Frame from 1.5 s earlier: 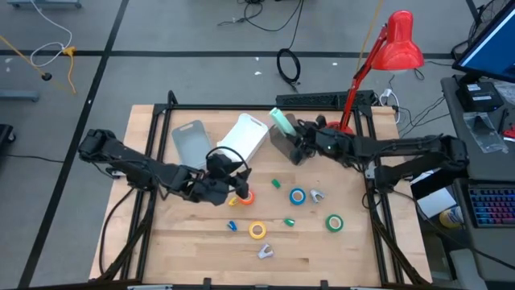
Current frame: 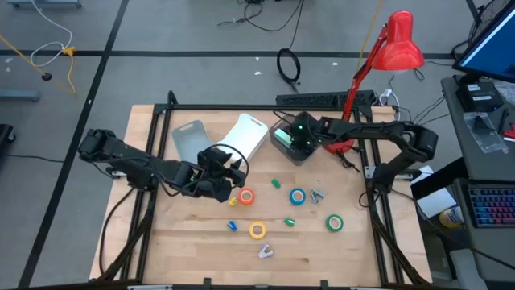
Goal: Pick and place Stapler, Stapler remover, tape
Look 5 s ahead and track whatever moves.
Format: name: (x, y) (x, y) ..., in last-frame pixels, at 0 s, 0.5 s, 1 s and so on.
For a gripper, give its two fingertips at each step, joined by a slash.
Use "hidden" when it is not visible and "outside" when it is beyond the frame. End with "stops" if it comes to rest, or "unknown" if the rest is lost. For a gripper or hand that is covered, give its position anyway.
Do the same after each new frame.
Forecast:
robot's left gripper: (233, 154)/(243, 159) (233, 155)/(243, 160) (233, 155)/(242, 160) (233, 159)/(242, 164) (233, 176)/(241, 183) (234, 186)/(241, 194) (228, 197)/(233, 206) (227, 198)/(232, 207) (226, 212)/(229, 223) (229, 222)/(240, 220) (228, 229)/(238, 225)
robot's right gripper: (290, 145)/(294, 141) (292, 145)/(296, 141) (291, 145)/(296, 140) (292, 136)/(296, 132) (309, 153)/(310, 150) (316, 166)/(316, 165) (319, 168)/(319, 168) (328, 164)/(328, 163) stops

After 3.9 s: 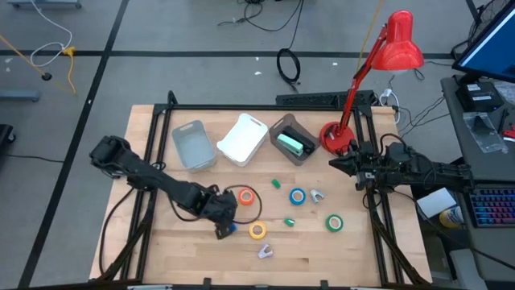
small blue staple remover: (232, 226) (232, 226) (232, 226) hidden hidden hidden hidden hidden (275, 183) (279, 175) (284, 166)
robot's left gripper: (228, 210)/(231, 221) (224, 223)/(235, 223) (228, 229)/(238, 225) (228, 228)/(238, 223) (226, 226)/(236, 221) (228, 223)/(233, 220) (232, 218)/(235, 217) (243, 216)/(246, 215) (270, 185)/(272, 184) (285, 160)/(286, 159) (285, 159)/(286, 158)
robot's right gripper: (329, 163)/(329, 163) (329, 163)/(329, 163) (330, 163)/(329, 163) (330, 164)/(330, 164) (330, 166)/(330, 166) (330, 166)/(330, 166) (330, 166)/(330, 165) (330, 165)/(330, 165) (316, 174)/(316, 173) (303, 174)/(300, 168) (288, 167)/(285, 161)

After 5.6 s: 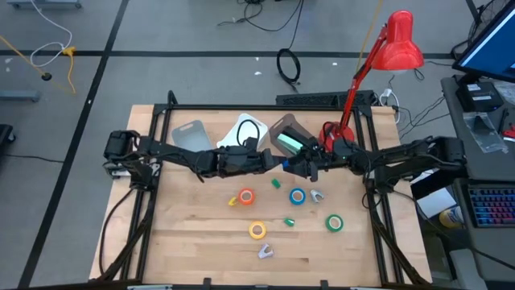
small blue staple remover: (286, 163) (286, 163) (286, 163) (285, 162) (286, 154) (287, 137) hidden hidden hidden hidden hidden
robot's left gripper: (286, 159)/(287, 158) (286, 160)/(287, 160) (286, 161)/(287, 160) (285, 159)/(288, 159) (282, 145)/(287, 144) (279, 136)/(283, 137) (244, 125)/(251, 129) (235, 134)/(240, 136) (234, 141)/(240, 144) stops
robot's right gripper: (283, 168)/(281, 162) (283, 166)/(282, 163) (282, 165)/(282, 164) (282, 165)/(282, 163) (282, 162)/(282, 160) (284, 136)/(285, 135) (296, 141)/(298, 140) (303, 145)/(304, 142) (302, 149)/(302, 146) (306, 152)/(305, 149) (305, 153)/(304, 147)

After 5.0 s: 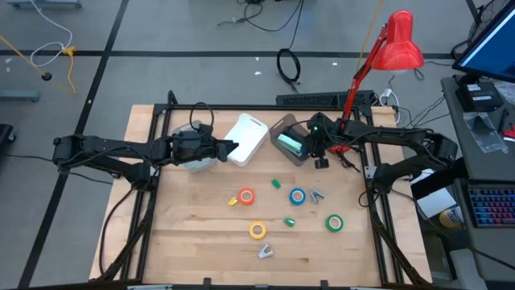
robot's left gripper: (234, 141)/(239, 144) (234, 141)/(239, 144) (235, 144)/(240, 148) (238, 160)/(242, 165) (230, 182)/(235, 187) (228, 198)/(234, 205) (228, 200)/(234, 208) (230, 200)/(236, 208) (230, 202)/(236, 208) (234, 205)/(235, 206) (233, 206)/(234, 208)
robot's right gripper: (305, 153)/(304, 147) (306, 150)/(305, 143) (298, 137)/(298, 136) (310, 145)/(310, 144) (323, 149)/(323, 149) stops

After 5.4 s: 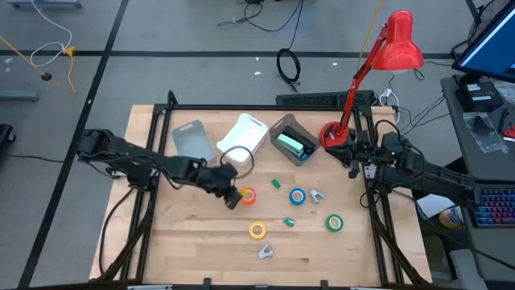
small yellow staple remover: (242, 193) (259, 156) (282, 142) (297, 143) stops
robot's left gripper: (241, 195)/(243, 196) (264, 157)/(265, 158) (283, 141)/(284, 142) (297, 149)/(297, 150) (292, 147)/(293, 149) (293, 144)/(294, 145) (292, 138)/(293, 139) (293, 147)/(294, 148) stops
robot's right gripper: (325, 149)/(325, 149) (307, 150)/(307, 147) (297, 145)/(296, 137) (297, 144)/(296, 134) (298, 146)/(296, 137) (299, 146)/(297, 136) (301, 148)/(298, 138) (300, 148)/(298, 138) (301, 145)/(300, 135) (300, 143)/(298, 134) (295, 141)/(294, 131)

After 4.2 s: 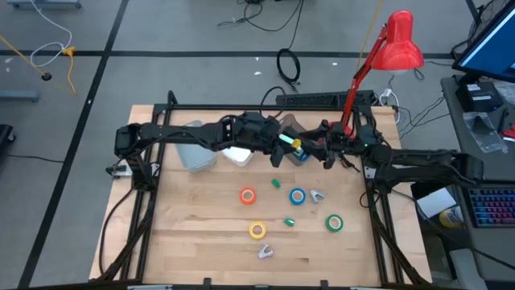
small yellow staple remover: (296, 143) (296, 143) (296, 143) (296, 143) (295, 141) (294, 140) (294, 133) (289, 127) (283, 128) (281, 127) hidden
robot's left gripper: (295, 147)/(296, 149) (295, 146)/(296, 148) (295, 146)/(296, 148) (295, 146)/(296, 148) (294, 145)/(295, 147) (287, 146)/(291, 153) (262, 142)/(268, 151) (261, 133)/(266, 141) (249, 131)/(255, 138) (228, 130)/(233, 136) (223, 130)/(228, 136)
robot's right gripper: (301, 144)/(300, 134) (298, 141)/(296, 131) (295, 140)/(294, 132) (295, 139)/(295, 136) (295, 139)/(294, 137) (295, 136)/(295, 134) (296, 127)/(297, 125) (288, 123)/(289, 121) (281, 122)/(282, 121) (281, 123)/(282, 122) (279, 126)/(281, 125)

